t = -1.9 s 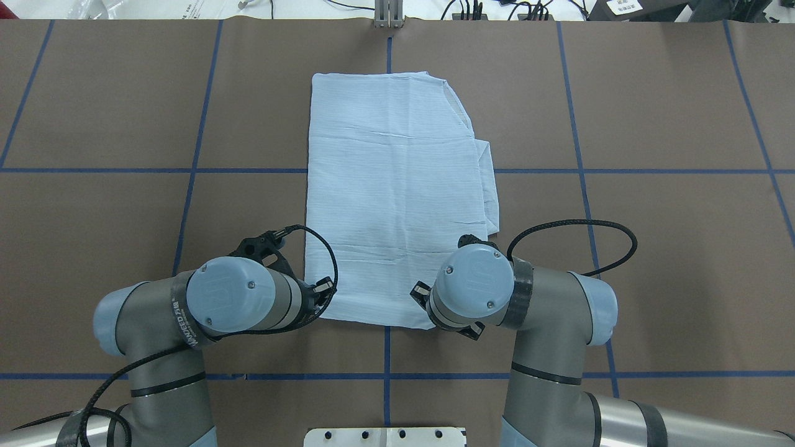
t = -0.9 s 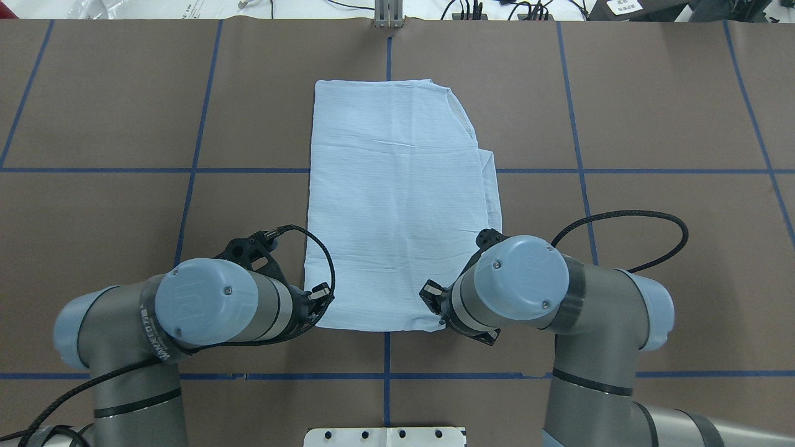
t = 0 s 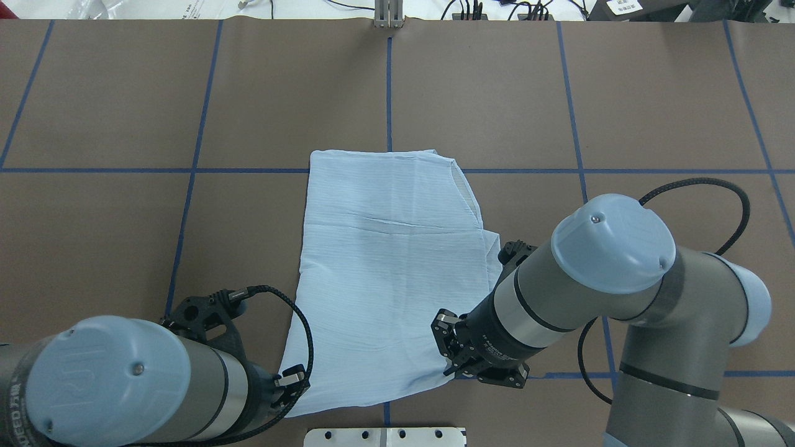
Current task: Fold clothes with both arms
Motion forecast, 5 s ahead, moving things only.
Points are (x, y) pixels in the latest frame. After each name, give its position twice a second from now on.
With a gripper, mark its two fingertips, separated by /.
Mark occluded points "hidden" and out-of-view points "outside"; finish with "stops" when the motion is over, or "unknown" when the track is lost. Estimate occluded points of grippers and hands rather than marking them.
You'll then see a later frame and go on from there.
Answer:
light blue shirt: (393, 279) (393, 260) (394, 240) (395, 225) (394, 221) stops
robot's left gripper: (282, 390)/(282, 390) (282, 306)/(282, 306) (302, 232)/(303, 232) (311, 173)/(311, 172) (310, 154)/(310, 154) (315, 149)/(316, 148) (284, 148)/(317, 126) (239, 126)/(282, 105) (70, 87)/(124, 84) outside outside
robot's right gripper: (451, 356)/(451, 357) (451, 273)/(451, 274) (448, 206)/(449, 206) (429, 169)/(429, 169) (429, 158)/(430, 159) (419, 147)/(439, 158) (410, 128)/(449, 152) (401, 132)/(444, 150) (526, 96)/(572, 100) (711, 125)/(755, 117) outside

